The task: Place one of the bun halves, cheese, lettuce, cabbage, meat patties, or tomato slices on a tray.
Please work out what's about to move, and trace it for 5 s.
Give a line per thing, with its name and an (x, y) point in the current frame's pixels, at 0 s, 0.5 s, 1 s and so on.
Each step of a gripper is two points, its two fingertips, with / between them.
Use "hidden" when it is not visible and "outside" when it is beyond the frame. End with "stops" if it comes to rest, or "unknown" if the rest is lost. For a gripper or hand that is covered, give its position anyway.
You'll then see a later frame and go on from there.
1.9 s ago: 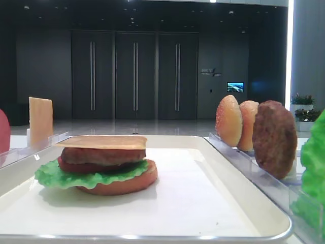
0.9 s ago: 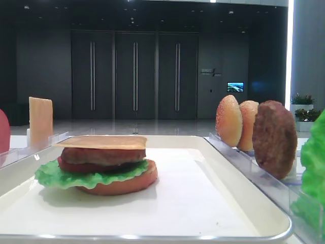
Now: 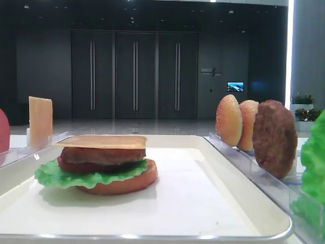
sesame bun top half: (229, 121) (229, 121) (229, 121) (229, 121) (229, 121) (228, 123) (228, 123) (227, 123) (227, 123) (227, 123) (225, 102)
robot's right gripper: outside outside (272, 69)/(290, 71) (220, 62)/(239, 64) (215, 77)/(233, 79) (209, 100)/(227, 101) (210, 102)/(228, 103) (207, 94)/(225, 94) (212, 93)/(229, 92) (211, 110)/(228, 109) (217, 104)/(225, 104)

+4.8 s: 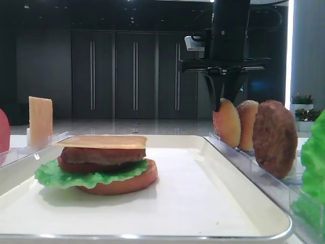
sesame bun top half: (226, 124) (223, 71) (206, 78) (155, 72) (116, 58) (92, 95) (84, 115) (78, 125) (84, 129) (87, 131) (87, 131)
robot's right gripper: (216, 112)/(225, 111) (214, 53)/(221, 53) (188, 56)/(197, 57) (135, 33)/(145, 40) (122, 15)/(127, 26) (103, 68)/(109, 77) (96, 85)/(103, 94) (94, 86)/(113, 108) (115, 95)/(139, 121) (140, 49)/(166, 71) (236, 49)/(263, 53)

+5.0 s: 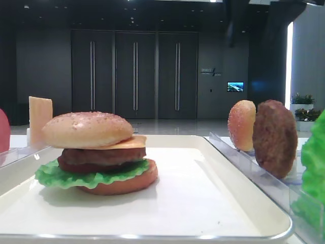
robot's right gripper: (236, 49)/(263, 53) outside outside outside outside outside outside outside stops

